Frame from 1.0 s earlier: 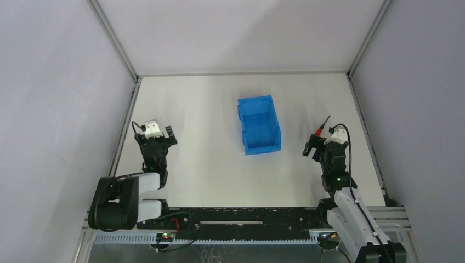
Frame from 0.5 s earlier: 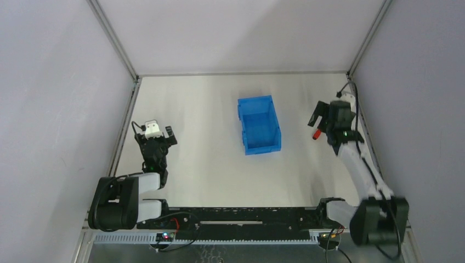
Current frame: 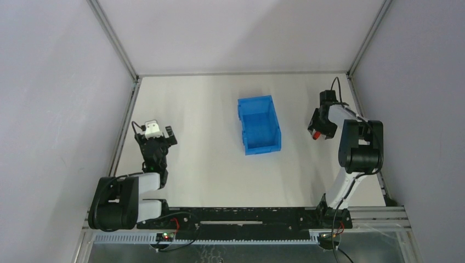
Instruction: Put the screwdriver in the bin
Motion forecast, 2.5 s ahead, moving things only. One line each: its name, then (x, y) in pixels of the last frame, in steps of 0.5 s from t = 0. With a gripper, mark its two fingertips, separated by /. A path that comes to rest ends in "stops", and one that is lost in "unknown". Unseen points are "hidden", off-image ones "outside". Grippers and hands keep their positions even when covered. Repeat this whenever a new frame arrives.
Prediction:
red-handled screwdriver: (320, 128) (323, 122) (318, 107) (266, 112) (259, 125) (259, 130)
right gripper: (311, 134)/(325, 138) (317, 127)/(325, 130) (313, 113)/(319, 115) (266, 121)/(272, 120) (259, 131)/(265, 129) (259, 129)/(269, 127)

